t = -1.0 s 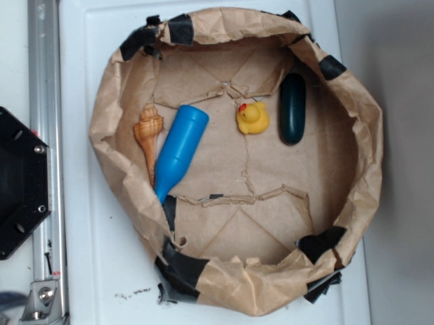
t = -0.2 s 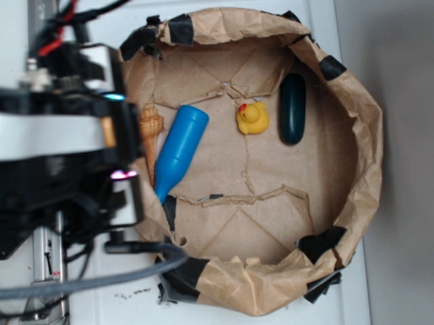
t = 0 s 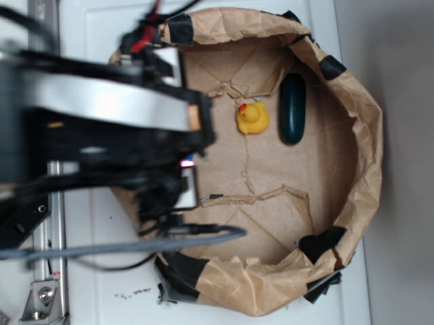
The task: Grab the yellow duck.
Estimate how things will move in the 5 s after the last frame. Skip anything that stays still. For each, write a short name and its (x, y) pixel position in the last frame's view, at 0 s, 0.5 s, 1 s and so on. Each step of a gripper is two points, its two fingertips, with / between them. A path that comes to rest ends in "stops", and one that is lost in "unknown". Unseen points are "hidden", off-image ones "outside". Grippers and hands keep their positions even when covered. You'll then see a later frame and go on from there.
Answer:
yellow rubber duck: (253, 118) hidden hidden (257, 121) (258, 122) (258, 120) (260, 121) (261, 121) (264, 122) (272, 123) (274, 122)
dark green toy cucumber: (292, 109) (292, 109) (292, 109) (295, 111) (295, 111) (295, 111) (295, 111) (296, 111) (296, 112) (302, 112) (303, 112)
robot's right gripper: (174, 98)/(179, 183) (230, 110)/(230, 176) (268, 120)/(267, 178) (253, 102)/(252, 156) (235, 87)/(235, 126) (234, 84)/(235, 104) (239, 79)/(243, 114) (250, 99)/(256, 155) (257, 109)/(259, 147) (260, 116)/(261, 133) (268, 95)/(270, 113)

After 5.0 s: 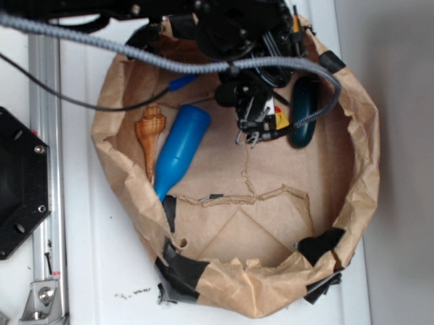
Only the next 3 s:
robot's right gripper: (268, 95)/(270, 113) (267, 83)/(271, 125) (266, 82)/(270, 144) (259, 93)/(261, 150) (272, 103)/(272, 158) (278, 112)/(276, 154) (230, 103)/(225, 149)

